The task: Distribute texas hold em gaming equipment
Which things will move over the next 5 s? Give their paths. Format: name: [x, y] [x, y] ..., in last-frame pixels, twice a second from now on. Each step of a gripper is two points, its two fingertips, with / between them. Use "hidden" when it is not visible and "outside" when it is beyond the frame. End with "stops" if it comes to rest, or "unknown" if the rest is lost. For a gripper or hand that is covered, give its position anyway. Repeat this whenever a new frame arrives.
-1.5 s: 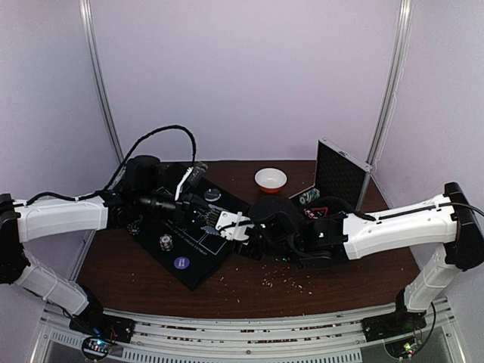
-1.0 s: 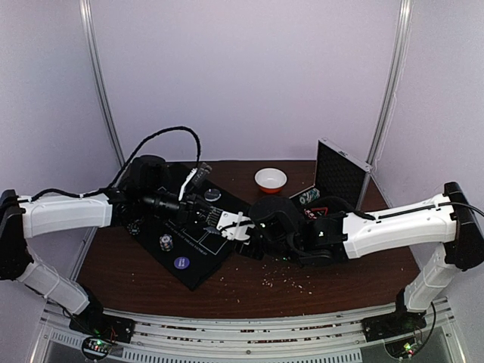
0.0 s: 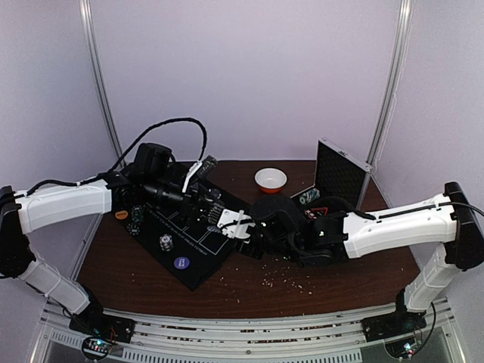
deck of blue-backed playing cards: [219, 228] [221, 226] [222, 225] [222, 225] [225, 223] [243, 221] [252, 220] stops
blue-backed playing card: [218, 227] [216, 225] [214, 222] [208, 222] [190, 272] [186, 281] [186, 281] [188, 283] [192, 278] [188, 237] [149, 201]
blue-backed playing card: hidden hidden hidden hidden [225, 222] [243, 221] [252, 220] stops
left gripper: [223, 207]/[217, 222] [218, 207]/[213, 218] [213, 206]/[210, 214] [211, 204]/[208, 210] [199, 204]/[196, 208] [189, 240]/[183, 246] [185, 267]/[179, 272] [187, 275]/[181, 280] [189, 270]/[185, 274] [184, 229]/[181, 233] [145, 195]/[142, 199]
right gripper: [209, 213]/[221, 232] [211, 212]/[222, 231] [212, 211]/[224, 229] [210, 210]/[224, 229] [215, 209]/[227, 228] [234, 206]/[245, 226] [244, 205]/[254, 225] stops

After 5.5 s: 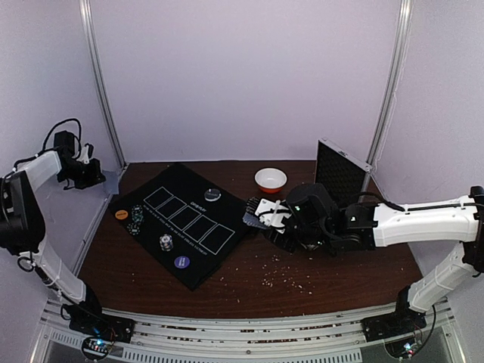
deck of blue-backed playing cards: [256, 219] [255, 220] [254, 221] [253, 222] [253, 222] [253, 222] [251, 217] [245, 213] [236, 211] stops
blue-backed playing card: [108, 182] [109, 189] [114, 195] [120, 199] stops
blue-backed playing card: [256, 219] [255, 220] [254, 221] [253, 222] [253, 222] [253, 222] [251, 217] [244, 213] [235, 211] [232, 211] [230, 211]
left gripper: [106, 177]/[104, 180] [107, 183]/[105, 185] [112, 188]/[110, 190] [119, 193]/[117, 195] [118, 196]/[114, 198] [119, 197]/[115, 199] [159, 166]/[157, 169] [202, 165]/[200, 171] [230, 193]/[227, 202] stops
right gripper: [249, 204]/[259, 225] [247, 205]/[257, 225] [245, 206]/[256, 226] [243, 206]/[255, 227] [243, 206]/[255, 227] [243, 206]/[255, 227] [242, 201]/[253, 222] [235, 197]/[247, 218] [225, 194]/[239, 216] stops

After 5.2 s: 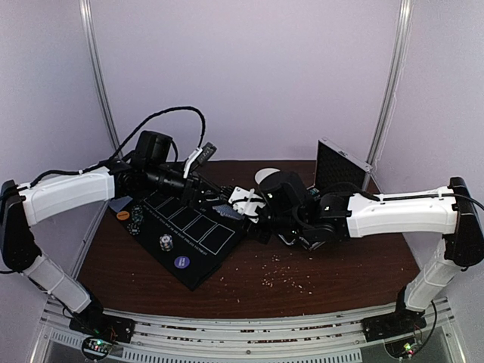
deck of blue-backed playing cards: [234, 212] [234, 211] [238, 214] [244, 214] [249, 217] [252, 219] [252, 222] [255, 222] [255, 223] [249, 223] [240, 222]
blue-backed playing card: [228, 209] [228, 207] [225, 192] [196, 190] [173, 213] [179, 252] [187, 268] [188, 272] stops
blue-backed playing card: hidden hidden [238, 214] [244, 214] [249, 217] [252, 219] [252, 222] [255, 222] [255, 223] [249, 223] [239, 222]
left gripper: [228, 195]/[225, 202] [222, 192]/[221, 197] [214, 183]/[213, 187] [184, 187]/[183, 191] [163, 215]/[161, 218] [169, 254]/[168, 258] [178, 271]/[177, 274] [183, 275]/[180, 279] [182, 253]/[176, 265] [195, 208]/[188, 222] [233, 204]/[229, 216]
right gripper: [222, 193]/[237, 217] [222, 191]/[237, 216] [226, 197]/[240, 219] [234, 197]/[247, 220] [241, 200]/[251, 222] [245, 202]/[255, 224] [245, 205]/[255, 228] [248, 204]/[257, 227] [247, 206]/[257, 228] [241, 206]/[252, 229] [231, 203]/[243, 227]

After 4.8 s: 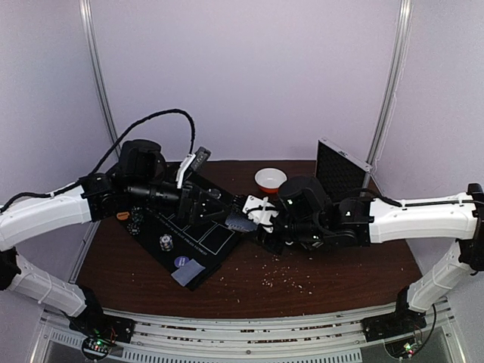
deck of blue-backed playing cards: [242, 222] [235, 221] [234, 220] [234, 220] [233, 221] [233, 220] [233, 219] stops
blue-backed playing card: [241, 222] [233, 221] [234, 220] [233, 220] [232, 221] [229, 220] stops
left gripper: [231, 206]/[228, 217] [237, 198]/[234, 214] [237, 197]/[231, 209] [235, 196]/[230, 209] [236, 200]/[231, 215] [232, 200]/[227, 213] [225, 203]/[222, 210] [226, 201]/[222, 209] [230, 197]/[225, 209] stops
right gripper: [234, 203]/[245, 228] [225, 202]/[238, 225] [225, 202]/[238, 225] [225, 202]/[238, 225] [224, 202]/[238, 225] [223, 202]/[237, 225] [223, 201]/[237, 224] stops

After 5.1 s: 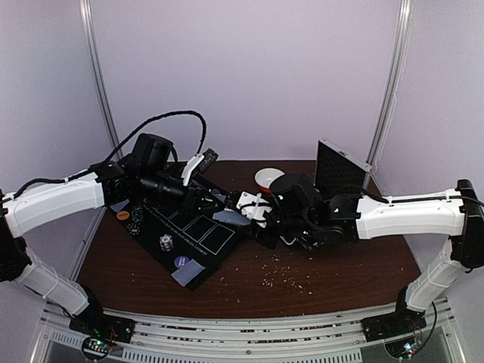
deck of blue-backed playing cards: [236, 218] [236, 218] [236, 218] [236, 218] [237, 216] [239, 215] [243, 212] [259, 212] [270, 214] stops
blue-backed playing card: [230, 216] [228, 216] [228, 216] [227, 216] [227, 217] [224, 238] [218, 290] [216, 299] [216, 299] [216, 302] [187, 264]
blue-backed playing card: hidden hidden hidden hidden [235, 213] [236, 211] [240, 209] [257, 210] [269, 211] stops
left gripper: [229, 194]/[225, 208] [225, 203]/[223, 208] [225, 204]/[223, 209] [224, 205]/[222, 210] [218, 201]/[215, 205] [217, 209]/[215, 213] [216, 211]/[214, 216] [217, 271]/[207, 276] [219, 291]/[208, 293] [220, 297]/[212, 299] [188, 260]/[182, 262]
right gripper: [226, 200]/[240, 223] [226, 199]/[240, 223] [226, 199]/[240, 223] [227, 199]/[240, 223] [229, 199]/[241, 222] [230, 198]/[242, 221] [234, 195]/[246, 218] [250, 196]/[261, 218] [264, 198]/[272, 219] stops

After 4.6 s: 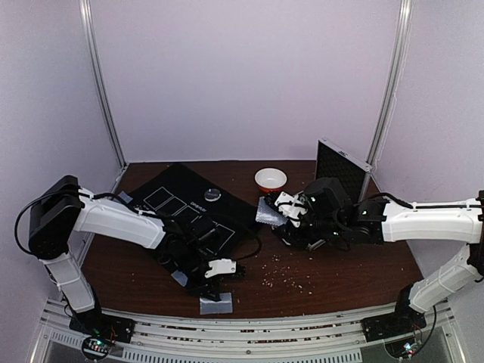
deck of blue-backed playing cards: [273, 214] [274, 213] [275, 212] [275, 211] [275, 211] [275, 212] [274, 210] [268, 205] [260, 202] [255, 204] [254, 204]
blue-backed playing card: [216, 303] [178, 253] [141, 203] [120, 183] [120, 199] stops
blue-backed playing card: [271, 212] [272, 211] [273, 209] [273, 209] [273, 209] [273, 209] [272, 208] [266, 203] [258, 200] [253, 201] [251, 201]
left gripper: [220, 299]/[213, 300] [179, 249]/[173, 251] [138, 199]/[134, 203] [117, 179]/[113, 182] [120, 193]/[116, 195] [120, 195]/[114, 197] [123, 186]/[116, 188] [173, 184]/[166, 188] [235, 199]/[229, 207] [241, 192]/[236, 200] [243, 193]/[241, 198]
right gripper: [266, 198]/[275, 219] [267, 197]/[276, 218] [269, 196]/[277, 217] [269, 195]/[277, 216] [268, 195]/[277, 216] [268, 196]/[277, 217] [268, 194]/[276, 216] [262, 188]/[271, 211] [254, 184]/[263, 209] [249, 185]/[258, 210] [248, 185]/[257, 210]

